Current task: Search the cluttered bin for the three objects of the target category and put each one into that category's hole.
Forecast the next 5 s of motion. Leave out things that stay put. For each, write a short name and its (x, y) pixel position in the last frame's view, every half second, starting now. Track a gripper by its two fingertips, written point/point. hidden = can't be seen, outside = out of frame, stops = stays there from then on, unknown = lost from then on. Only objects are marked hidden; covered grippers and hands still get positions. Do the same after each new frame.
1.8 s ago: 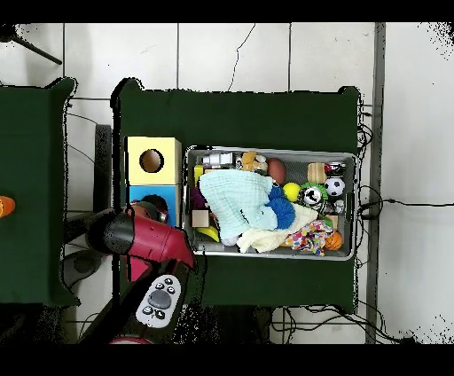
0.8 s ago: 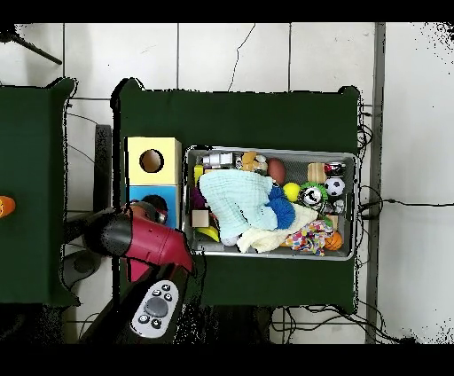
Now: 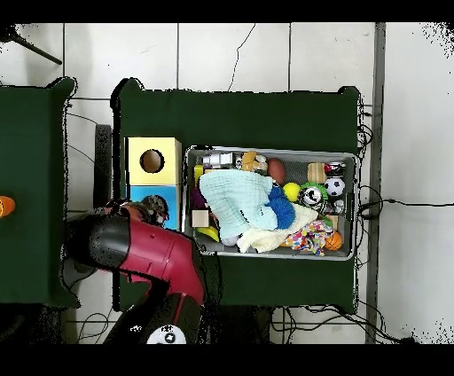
gripper: (146, 205)/(161, 210) (176, 194)/(191, 201) (244, 190)/(258, 198) (249, 191)/(263, 199) (236, 204)/(250, 210) (247, 218)/(262, 223) (274, 220)/(288, 224) (260, 216)/(274, 218) (247, 216)/(261, 218) (241, 216)/(256, 217) (241, 214)/(254, 214)

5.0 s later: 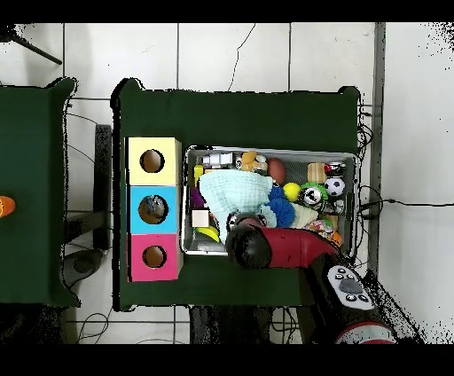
light blue cloth: (236, 201) (237, 203) (239, 203) (247, 202) (265, 199) (289, 195) (303, 193) (315, 193) (333, 187) (332, 178) (314, 171)
gripper: (241, 214)/(254, 214) (241, 207)/(250, 206) (247, 206)/(247, 206) (257, 211)/(257, 211) (288, 208)/(288, 208) (311, 204)/(311, 204) (323, 200)/(323, 200) (333, 199)/(333, 199) (358, 202)/(358, 202) (355, 190)/(355, 190) (325, 178)/(325, 178)

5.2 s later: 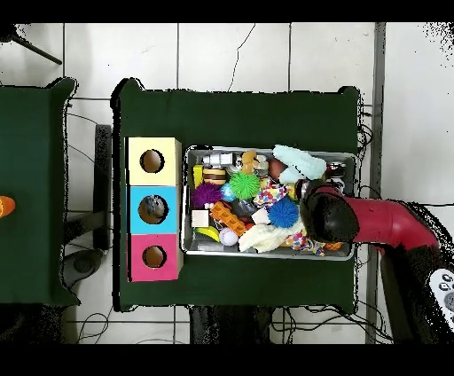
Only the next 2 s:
gripper: (314, 179)/(315, 179) (298, 182)/(312, 182) (302, 189)/(317, 190) (285, 212)/(301, 214) (287, 220)/(302, 224)

